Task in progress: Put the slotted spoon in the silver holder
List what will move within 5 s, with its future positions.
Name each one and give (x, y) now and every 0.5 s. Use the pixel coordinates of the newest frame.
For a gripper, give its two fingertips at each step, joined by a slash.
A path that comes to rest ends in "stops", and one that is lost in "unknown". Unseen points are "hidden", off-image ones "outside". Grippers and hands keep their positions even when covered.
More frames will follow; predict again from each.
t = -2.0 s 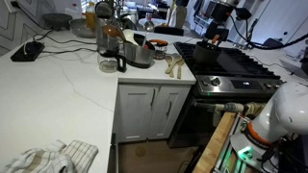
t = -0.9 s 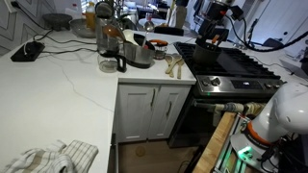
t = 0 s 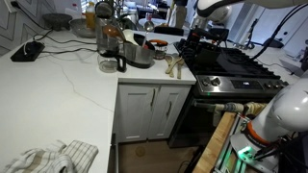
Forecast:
wooden slotted spoon: (174, 63) (174, 63) (174, 63) (174, 63) (174, 63) (174, 63) (174, 63) (173, 63) (172, 60) (172, 56) (170, 49)
gripper: (192, 60)/(180, 57) (189, 64)/(177, 60) (188, 63)/(177, 58) (187, 63)/(176, 59) (184, 63)/(174, 58) (178, 64)/(174, 62) (177, 65)/(173, 63) (176, 64)/(173, 63) (174, 62)/(172, 61) (174, 56)/(171, 54) (173, 47)/(170, 46)

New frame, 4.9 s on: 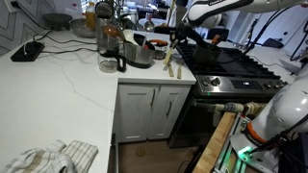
wooden slotted spoon: (170, 50) (169, 43) (169, 36) (167, 32) (165, 27) (160, 29) (155, 32) (153, 33) (152, 34) stops
gripper: (173, 49)/(170, 47) (172, 40)/(169, 38) (173, 33)/(170, 31) (173, 26)/(170, 24) (169, 23)/(166, 21) (164, 25)/(161, 23) (159, 29)/(156, 27) (156, 32)/(153, 31) (154, 36)/(151, 35) (154, 39)/(150, 38) (155, 40)/(149, 38)

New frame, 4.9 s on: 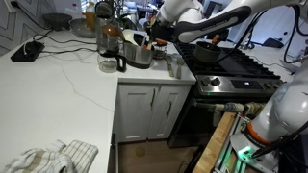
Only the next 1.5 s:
gripper: (154, 39)/(150, 38) (162, 40)/(151, 37) (177, 42)/(163, 39) (191, 44)/(177, 44)

